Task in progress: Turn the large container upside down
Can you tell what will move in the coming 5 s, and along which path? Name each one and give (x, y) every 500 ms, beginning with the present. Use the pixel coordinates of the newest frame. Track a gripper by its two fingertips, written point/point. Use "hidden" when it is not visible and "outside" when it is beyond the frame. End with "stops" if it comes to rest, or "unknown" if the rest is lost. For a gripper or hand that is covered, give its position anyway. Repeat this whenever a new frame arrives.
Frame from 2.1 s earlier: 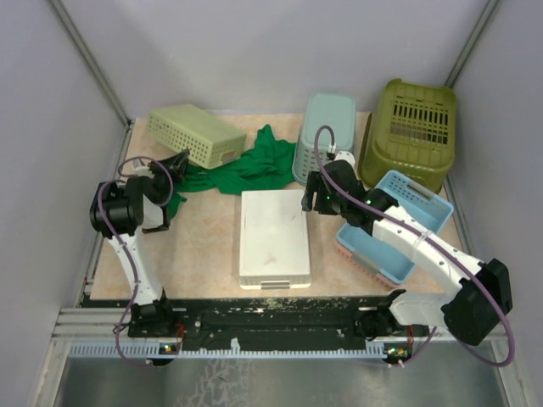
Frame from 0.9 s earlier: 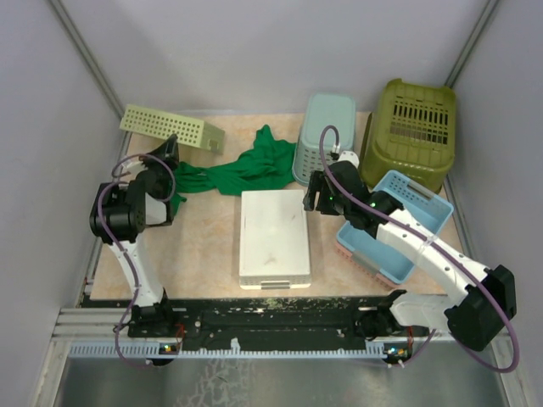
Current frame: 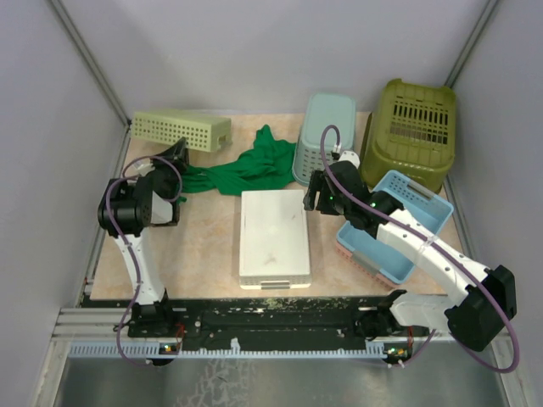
pale green perforated basket: (181, 131) (185, 132) (188, 131) (188, 130) (191, 137) stops
white basket: (274, 239) (274, 239) (274, 239) (274, 239) (274, 239) (274, 239) (274, 239) (274, 239) (219, 242) (204, 242) (204, 242)
robot's left gripper: (186, 142)/(184, 138) (195, 149)/(190, 139) (200, 153)/(192, 135) (204, 151)/(198, 128) (205, 158)/(201, 134) (199, 153)/(201, 128) (211, 152)/(232, 143) (195, 170)/(220, 165) (177, 160)/(205, 153) (192, 165)/(220, 162) (248, 212)/(274, 219)
robot's right gripper: (305, 199)/(327, 202) (305, 199)/(327, 202) (306, 199)/(327, 202) (306, 197)/(328, 201) (308, 200)/(329, 204) (307, 201)/(329, 204) (303, 201)/(324, 205) (293, 221)/(312, 224) (236, 234)/(253, 235) (292, 183)/(311, 186) (360, 158)/(385, 167)

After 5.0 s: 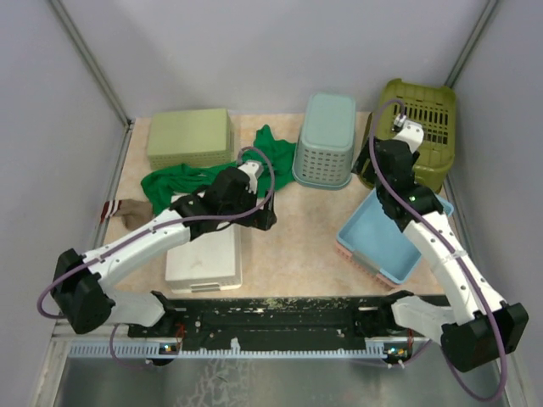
white basket: (204, 242) (202, 242) (185, 241) (178, 241) stops
blue perforated basket: (395, 226) (395, 226) (395, 226) (395, 226) (395, 226) (395, 226) (395, 226) (395, 226) (396, 226) (410, 222) (413, 194)
pink perforated basket: (392, 233) (392, 233) (392, 233) (392, 233) (392, 233) (392, 233) (392, 233) (392, 233) (394, 233) (402, 230) (373, 224)
robot's left gripper: (248, 212)/(274, 218) (239, 232)/(266, 237) (215, 217)/(242, 215) (255, 205)/(278, 210) (258, 209)/(281, 214) (262, 216)/(285, 222) (261, 209)/(286, 214) (259, 213)/(283, 217) (258, 214)/(282, 218) (257, 214)/(282, 219) (258, 203)/(282, 208)
robot's right gripper: (360, 158)/(386, 167) (347, 158)/(372, 165) (342, 159)/(366, 165) (337, 142)/(361, 147) (334, 162)/(357, 165) (375, 199)/(400, 209) (357, 198)/(376, 208) (365, 199)/(373, 204) (365, 201)/(371, 204) (384, 196)/(385, 197) (404, 172)/(404, 173)

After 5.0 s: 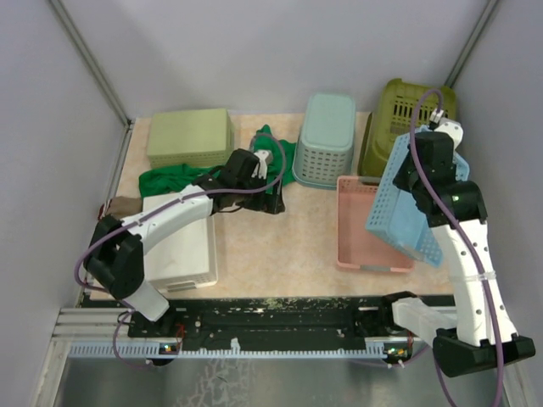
white basket: (178, 241) (178, 241) (178, 241) (178, 241) (178, 241) (178, 241) (178, 241) (177, 241) (162, 240) stops
blue perforated basket: (417, 197) (343, 158) (286, 191) (253, 216) (253, 229) (262, 238) (274, 239) (253, 240) (232, 236) stops
robot's left gripper: (258, 203)/(283, 208) (221, 171)/(246, 169) (185, 168)/(211, 157) (178, 168)/(203, 155) (181, 172)/(206, 159) (188, 174)/(213, 163) (202, 174)/(226, 170) (211, 177)/(235, 176) (207, 177)/(233, 175) (223, 182)/(249, 183) (223, 184)/(249, 186)
robot's right gripper: (404, 173)/(404, 174) (347, 150)/(347, 150) (275, 181)/(276, 181) (252, 192)/(252, 192) (267, 208)/(267, 208) (287, 212)/(292, 219) (305, 217)/(320, 223) (268, 243)/(284, 244) (284, 200)/(306, 200) (333, 217)/(356, 220) (334, 229)/(335, 229)

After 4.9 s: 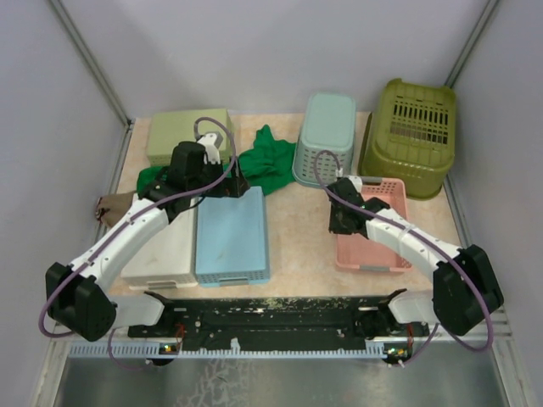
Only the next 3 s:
pink perforated basket: (372, 224) (310, 215) (287, 214) (297, 220) (311, 228) stops
robot's left gripper: (223, 184)/(249, 186) (214, 180)/(239, 177) (214, 179)/(239, 175) (217, 180)/(241, 177) (219, 179)/(243, 176) (220, 173)/(244, 172) (227, 170)/(248, 173)
robot's right gripper: (335, 228)/(335, 228) (302, 212)/(303, 212) (285, 205)/(285, 205) (319, 216)/(319, 218) (360, 201)/(380, 217) (411, 164)/(438, 186) (421, 166)/(449, 189)

